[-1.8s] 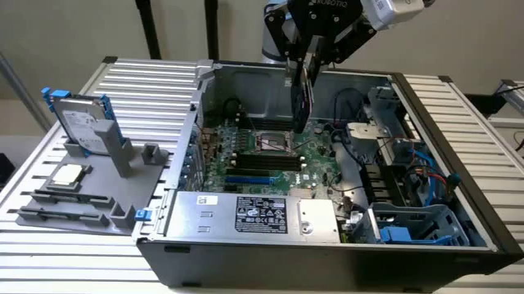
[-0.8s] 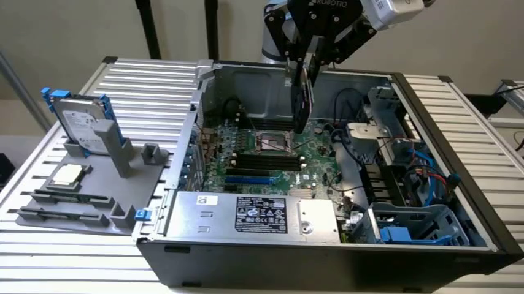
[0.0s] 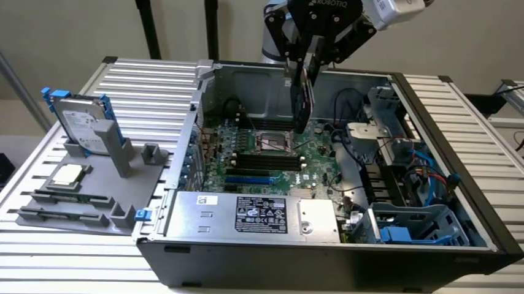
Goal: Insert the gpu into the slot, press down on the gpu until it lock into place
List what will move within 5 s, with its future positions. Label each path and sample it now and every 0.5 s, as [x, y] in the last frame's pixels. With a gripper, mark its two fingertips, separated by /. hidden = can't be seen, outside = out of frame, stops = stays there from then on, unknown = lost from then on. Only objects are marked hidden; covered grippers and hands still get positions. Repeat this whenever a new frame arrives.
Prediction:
gripper: [307, 82]/[296, 81] [306, 82]/[295, 82] [305, 83]/[294, 83] [304, 83]/[294, 84] [303, 84]/[293, 85] [302, 84]/[293, 87] [302, 85]/[293, 88] stops

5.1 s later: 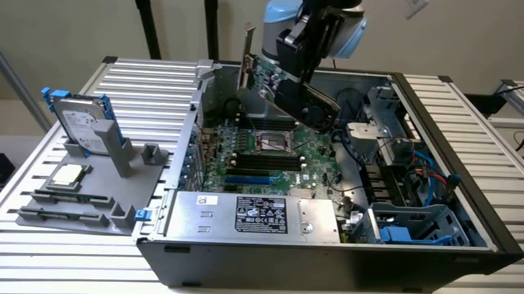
graphics card: [292, 94] [291, 94] [291, 93] [290, 93] [290, 93] [290, 94] [290, 95] [289, 96] [285, 99] [282, 101] [278, 103]
gripper: [298, 86]/[293, 91] [297, 85]/[292, 90] [296, 83]/[292, 89] [297, 83]/[293, 90] [298, 84]/[295, 91] [299, 85]/[297, 92] [300, 86]/[299, 93] [300, 87]/[300, 95] [300, 89]/[301, 96] [299, 90]/[300, 97] [288, 92]/[289, 100]

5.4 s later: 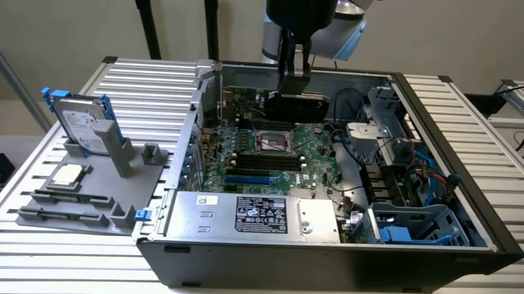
graphics card: [275, 105] [273, 110] [270, 116] [268, 122] [265, 127] [262, 131] [260, 135] [258, 139] [256, 143] [255, 147] [254, 150]
gripper: [283, 95]/[284, 103] [280, 101]/[281, 109] [278, 107]/[279, 115] [276, 112]/[277, 120] [274, 118]/[274, 125] [270, 122]/[270, 130] [266, 127]/[266, 134] [265, 131]/[265, 139] [264, 135]/[264, 143] [263, 139]/[263, 147] [262, 143]/[262, 151]

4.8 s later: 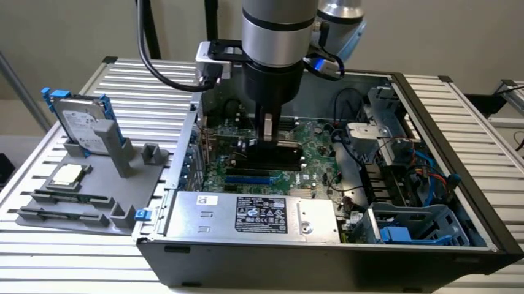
graphics card: [255, 149] [254, 152] [253, 155] [252, 158] [251, 160] [250, 163] stops
gripper: [263, 141]/[263, 149] [262, 145]/[262, 153] [261, 149]/[261, 156] [260, 152]/[260, 160] [259, 155]/[259, 163] stops

